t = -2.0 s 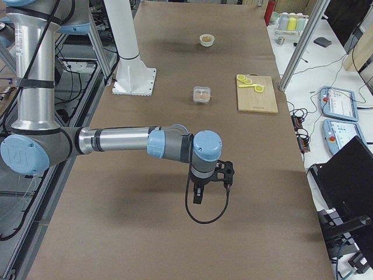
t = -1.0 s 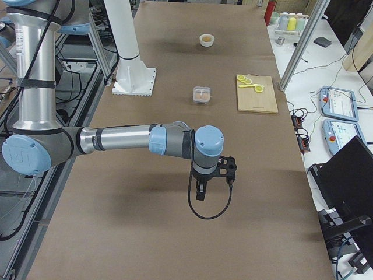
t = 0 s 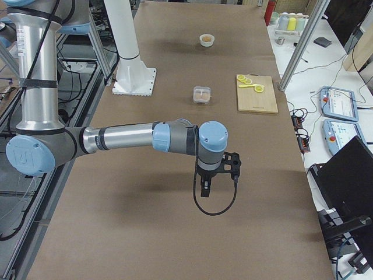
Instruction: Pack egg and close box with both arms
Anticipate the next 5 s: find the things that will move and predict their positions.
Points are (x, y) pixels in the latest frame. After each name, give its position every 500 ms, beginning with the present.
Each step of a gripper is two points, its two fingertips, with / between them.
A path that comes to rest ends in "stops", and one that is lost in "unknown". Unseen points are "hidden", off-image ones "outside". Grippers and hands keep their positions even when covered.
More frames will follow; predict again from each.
robot's left gripper: outside outside outside outside (214, 2)/(216, 6) (212, 16)/(214, 21) (210, 28)/(211, 34) (208, 32)/(209, 37) (207, 33)/(208, 38) stops

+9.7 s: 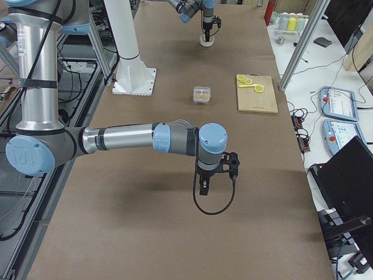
brown egg: (206, 39) (208, 39) (209, 39) (211, 42) (214, 45) (217, 49) (216, 57) (211, 67) (206, 78) (203, 85) (200, 89)
robot's left gripper: (205, 39)/(206, 43) (206, 39)/(206, 43) (206, 39)/(206, 42) (205, 33)/(205, 36) (207, 31)/(208, 33) (218, 42)/(219, 45) (207, 63)/(208, 65) (204, 79)/(204, 81) (203, 85)/(203, 86) (201, 86)/(202, 87) (200, 86)/(200, 88)
robot's right gripper: (204, 170)/(203, 191) (204, 170)/(203, 191) (204, 170)/(203, 191) (204, 170)/(203, 191) (204, 168)/(203, 190) (204, 166)/(203, 187) (204, 165)/(203, 186) (204, 163)/(204, 184) stops

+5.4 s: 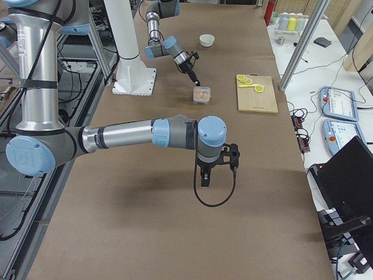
robot's left gripper: (199, 84)/(199, 87) (209, 76)/(210, 79) (224, 55)/(226, 59) (225, 36)/(228, 40) (225, 31)/(227, 35) (225, 30)/(228, 34) (225, 30)/(228, 34) (225, 30)/(228, 34) (225, 30)/(227, 35) (227, 20)/(229, 26) outside/(225, 6)
robot's right gripper: (205, 161)/(204, 182) (210, 151)/(209, 172) (219, 132)/(219, 151) (213, 116)/(212, 127) (204, 111)/(204, 111) (199, 104)/(199, 104) (197, 99)/(197, 99) (200, 86)/(200, 86) (205, 74)/(205, 74) (227, 80)/(225, 92) (236, 118)/(238, 134)

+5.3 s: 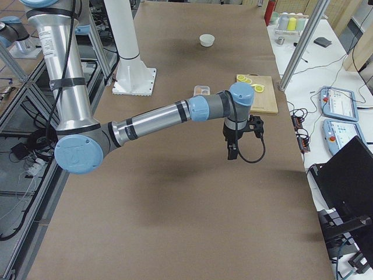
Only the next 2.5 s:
robot's left gripper: outside/(222, 3) outside outside stops
robot's right gripper: (229, 138)/(231, 155) (220, 165)/(222, 186) (217, 175)/(218, 196) (214, 178)/(215, 199) stops

